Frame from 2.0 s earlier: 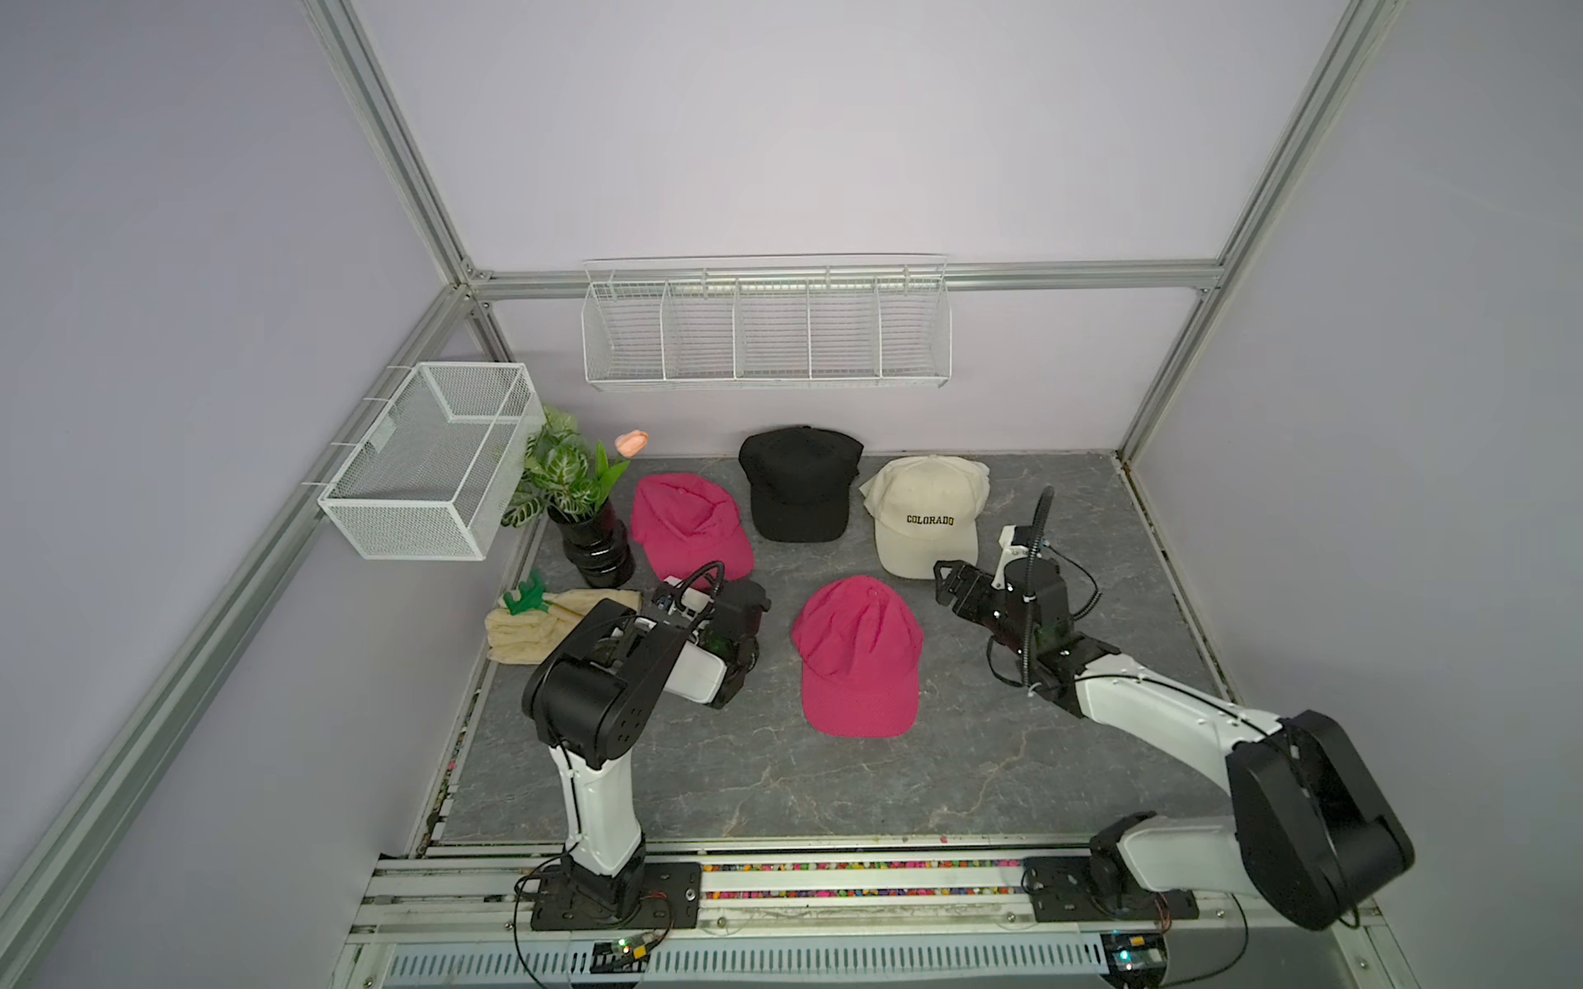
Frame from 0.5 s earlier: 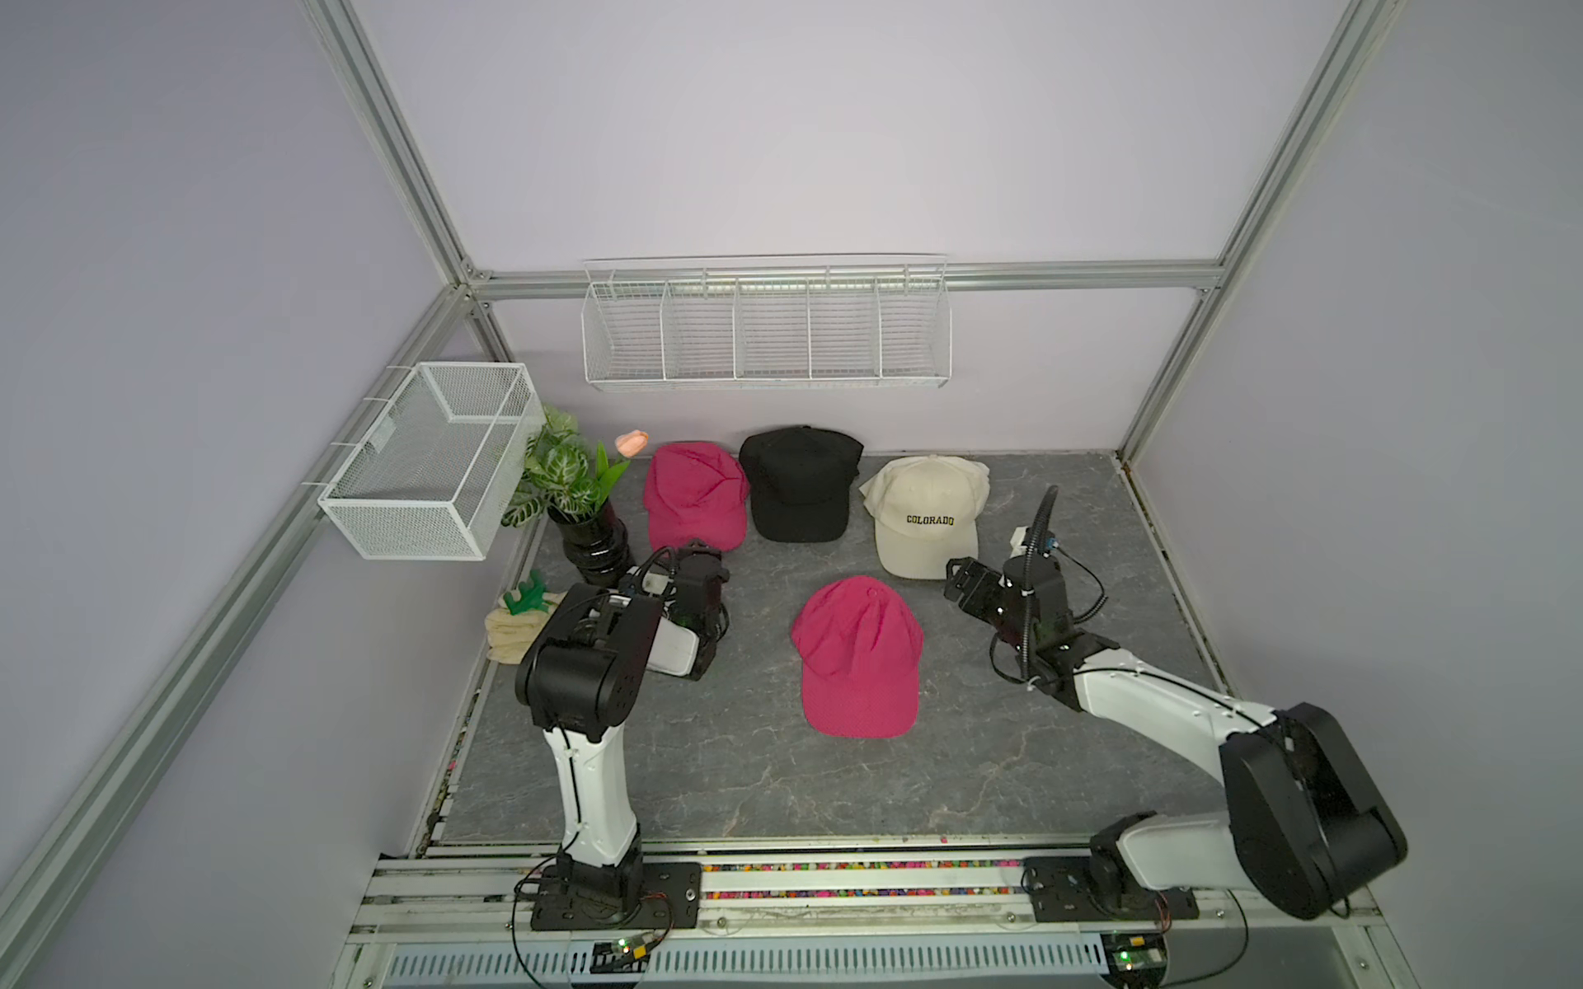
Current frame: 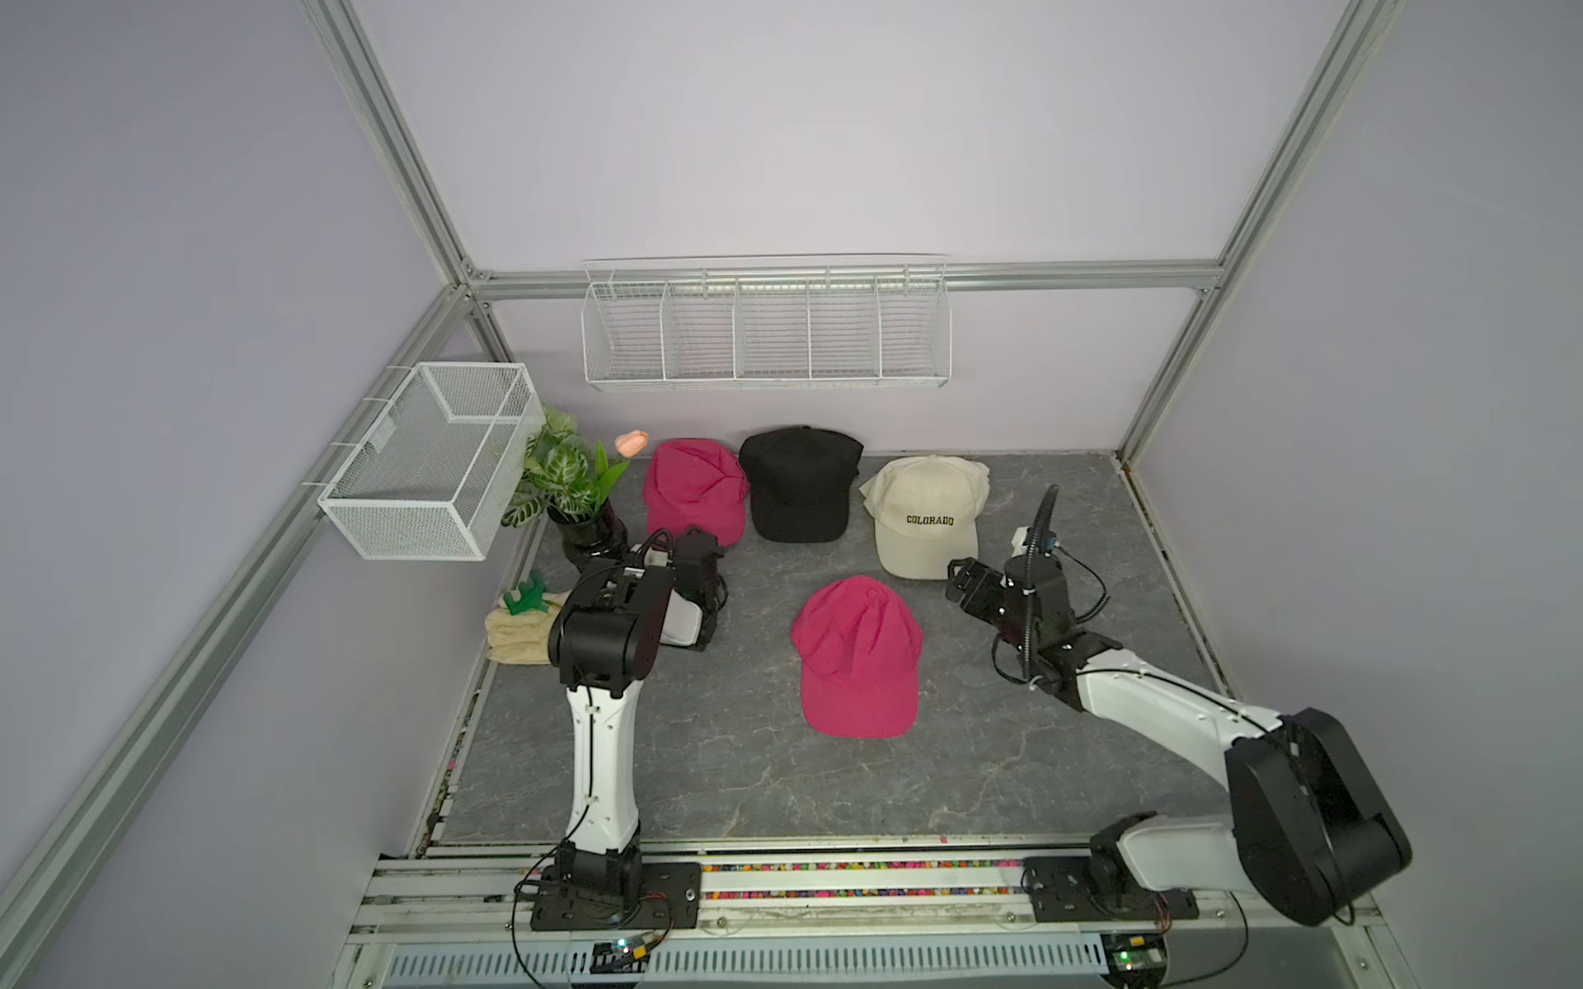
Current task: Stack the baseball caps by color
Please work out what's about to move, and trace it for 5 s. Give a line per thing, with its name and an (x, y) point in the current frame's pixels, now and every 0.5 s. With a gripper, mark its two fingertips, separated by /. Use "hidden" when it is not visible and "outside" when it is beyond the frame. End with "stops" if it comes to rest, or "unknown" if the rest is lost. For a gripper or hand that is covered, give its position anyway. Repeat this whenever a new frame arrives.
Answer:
pink baseball cap: (695, 492) (685, 480) (701, 473) (764, 446) (814, 464) (841, 478) (874, 490) (888, 499) stops
robot's left gripper: (696, 543)/(696, 527) (687, 507)/(688, 505) (701, 489)/(703, 487) (744, 464)/(746, 463) (790, 477)/(792, 477) (792, 481)/(793, 481) (825, 488)/(826, 487) (833, 491)/(834, 490) (848, 493)/(849, 492) (855, 492)/(855, 492) (825, 501)/(826, 501)
robot's right gripper: (952, 563)/(993, 585) (956, 561)/(998, 584) (953, 548)/(993, 569) (960, 536)/(999, 553) (955, 533)/(993, 550) (933, 524)/(961, 541) (928, 509)/(942, 524) (951, 509)/(972, 517) (945, 509)/(965, 514) (943, 502)/(948, 502) (962, 507)/(964, 506)

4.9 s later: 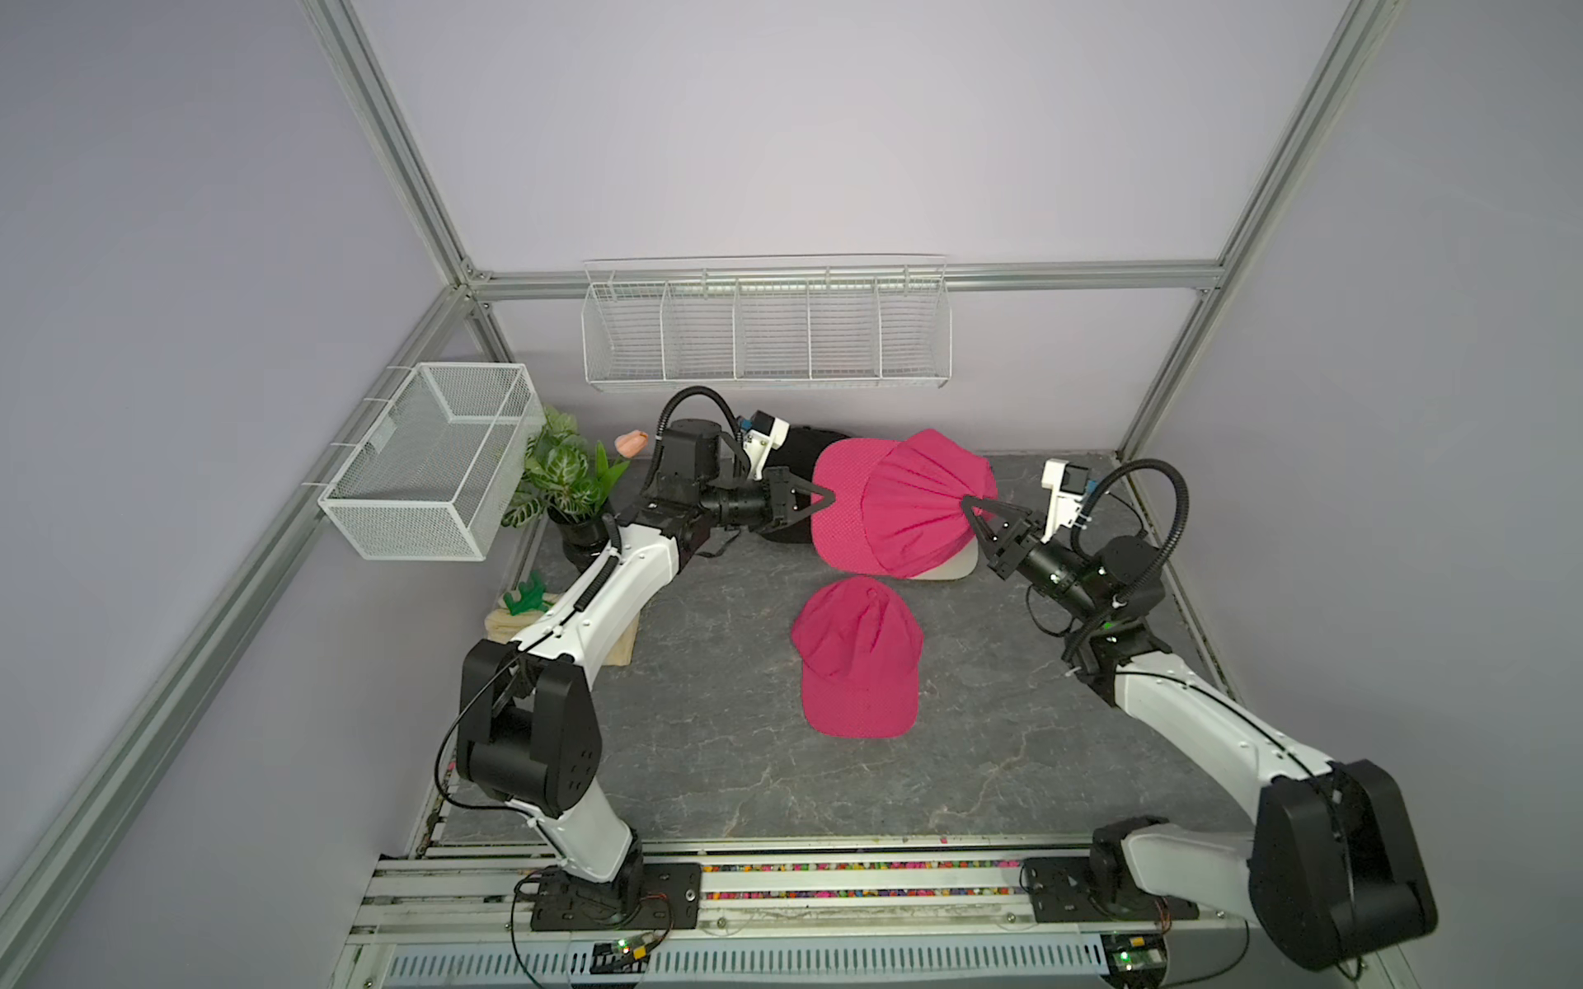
pink baseball cap: (900, 504) (888, 512) (891, 582) (901, 637) (880, 639) (859, 628) (859, 628) (863, 635) (861, 656) stops
robot's left gripper: (826, 496)/(827, 496) (813, 504)/(818, 501) (697, 501)/(747, 481) (676, 532)/(729, 505) (665, 562)/(719, 532) (665, 565)/(719, 535) (667, 568)/(721, 539) (671, 573)/(725, 544) (674, 577)/(728, 548) (675, 579)/(729, 550) (710, 579)/(765, 560)
robot's right gripper: (964, 497)/(966, 496) (942, 495)/(944, 495) (921, 536)/(922, 534) (907, 604)/(907, 600) (882, 614)/(880, 609) (854, 593)/(851, 588) (852, 596)/(850, 590) (865, 607)/(862, 600) (859, 620)/(858, 615) (870, 619)/(869, 605) (888, 610)/(913, 570)

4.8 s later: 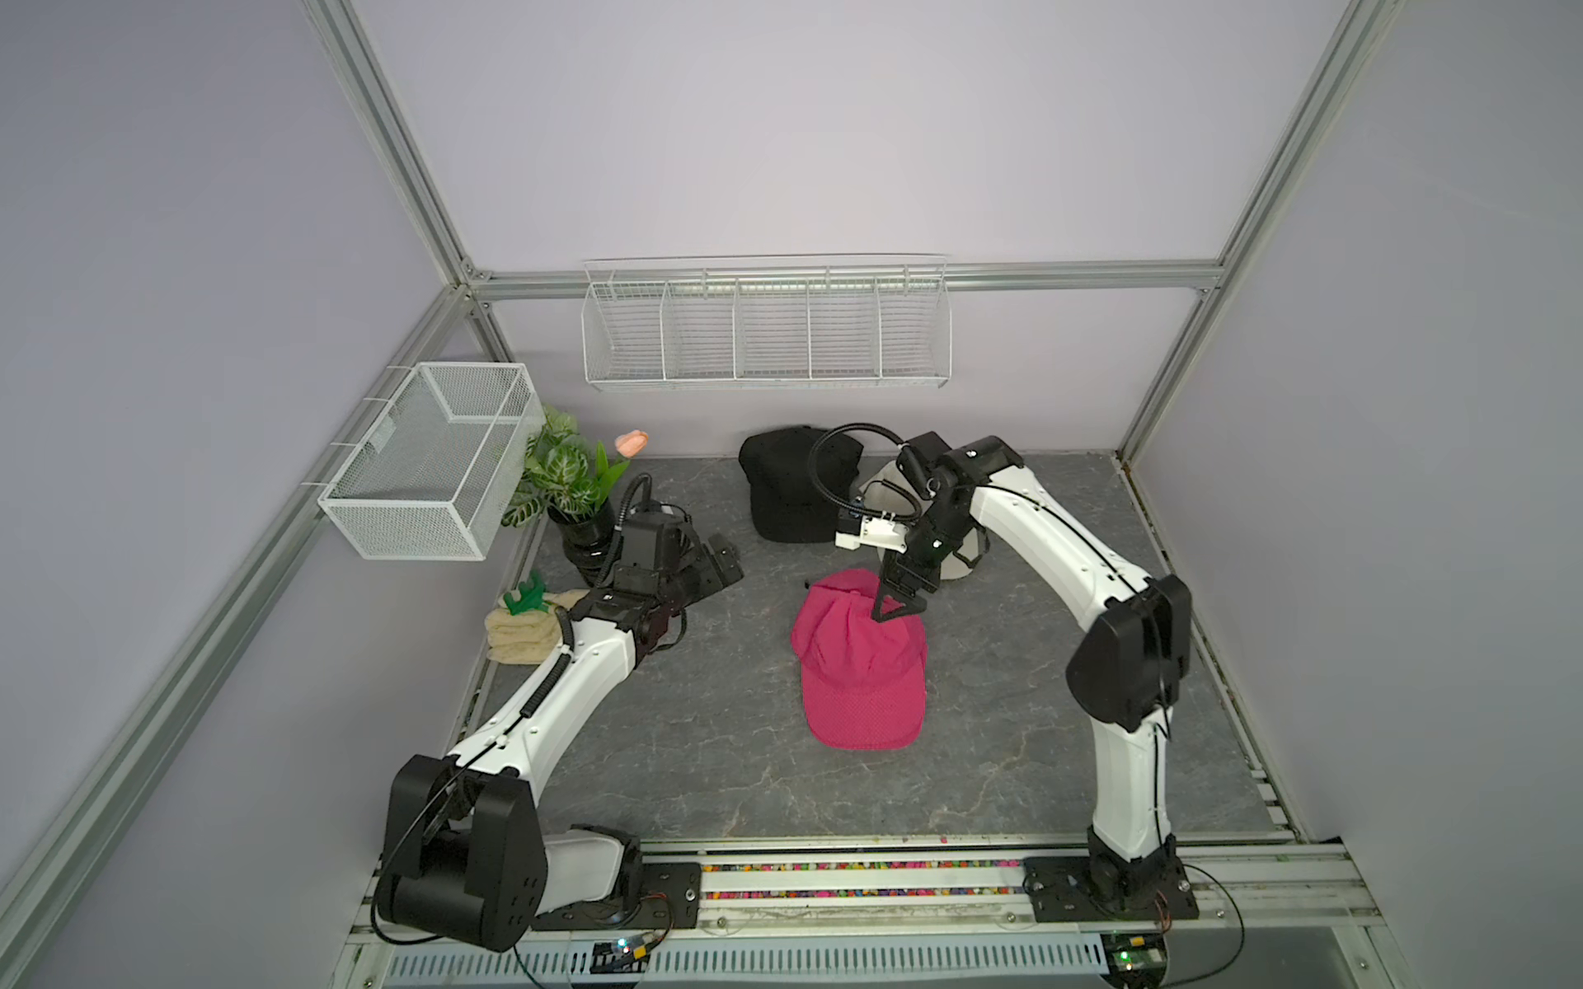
pink baseball cap: (861, 658) (861, 658) (857, 655) (841, 643) (821, 623) (821, 623) (826, 610) (828, 598) stops
robot's left gripper: (681, 578)/(734, 551) (768, 622)/(819, 617) (817, 673)/(865, 678) (800, 654)/(849, 653) (764, 615)/(815, 610) (757, 674)/(807, 663) (771, 657)/(821, 648) (773, 620)/(825, 613) (728, 586)/(785, 572) (616, 575)/(680, 550) (604, 587)/(666, 579)
robot's right gripper: (877, 618)/(884, 581) (894, 634)/(934, 612) (894, 697)/(931, 687) (876, 669)/(895, 663) (869, 640)/(890, 640) (853, 630)/(876, 631) (850, 631)/(875, 633) (850, 596)/(876, 600) (882, 545)/(924, 551) (953, 537)/(1003, 547) (1004, 528)/(1059, 541)

